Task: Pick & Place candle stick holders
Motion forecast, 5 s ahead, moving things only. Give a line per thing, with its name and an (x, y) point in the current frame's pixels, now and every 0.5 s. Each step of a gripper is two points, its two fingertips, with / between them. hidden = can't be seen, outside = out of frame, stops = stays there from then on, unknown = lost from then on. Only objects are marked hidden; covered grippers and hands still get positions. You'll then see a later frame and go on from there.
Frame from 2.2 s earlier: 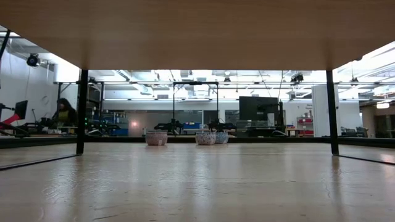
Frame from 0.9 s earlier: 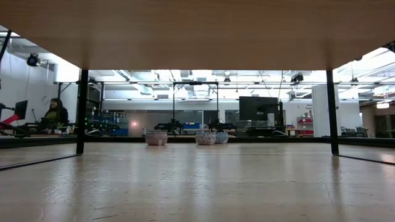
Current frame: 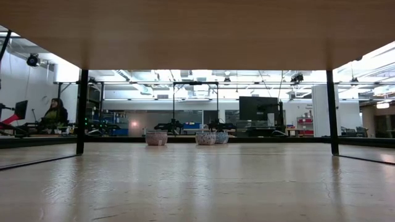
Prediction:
left gripper: outside outside outside outside outside outside (162, 113)/(169, 110) (156, 126)/(162, 125) (155, 134)/(159, 134) (156, 135)/(158, 135) (159, 131)/(161, 131)

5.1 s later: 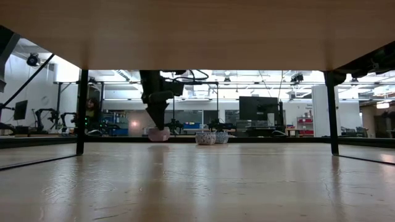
pink candle holder: (159, 134) (164, 125) (164, 92) (165, 68) hidden hidden hidden hidden hidden hidden hidden
left gripper: (160, 130)/(162, 130) (164, 120)/(165, 120) (163, 86)/(165, 86) (165, 61)/(167, 61) outside outside outside outside outside outside outside

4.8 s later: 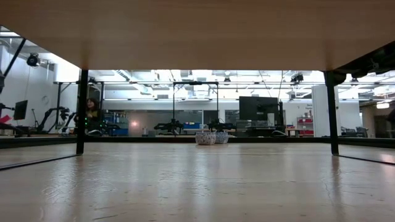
left gripper: outside outside (207, 120)/(210, 120) (203, 125)/(205, 124) (201, 132)/(202, 132) (201, 138)/(203, 137) (199, 135)/(201, 134) outside outside outside outside

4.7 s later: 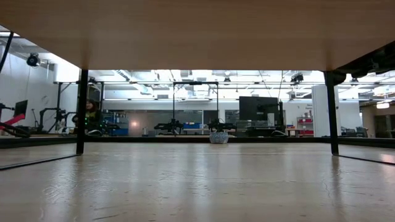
left gripper: outside outside outside outside outside outside (200, 84)/(206, 81) (212, 115)/(218, 111) (213, 124)/(217, 121) (210, 130)/(216, 129) (208, 134)/(214, 133)

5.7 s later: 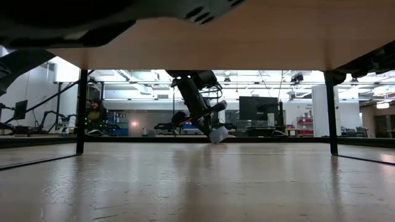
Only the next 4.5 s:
blue patterned candle holder: (218, 134) (214, 110) (208, 87) hidden hidden hidden hidden hidden hidden hidden
left gripper: (209, 137)/(213, 134) (204, 112)/(207, 109) (198, 88)/(201, 86) outside outside outside outside outside outside outside

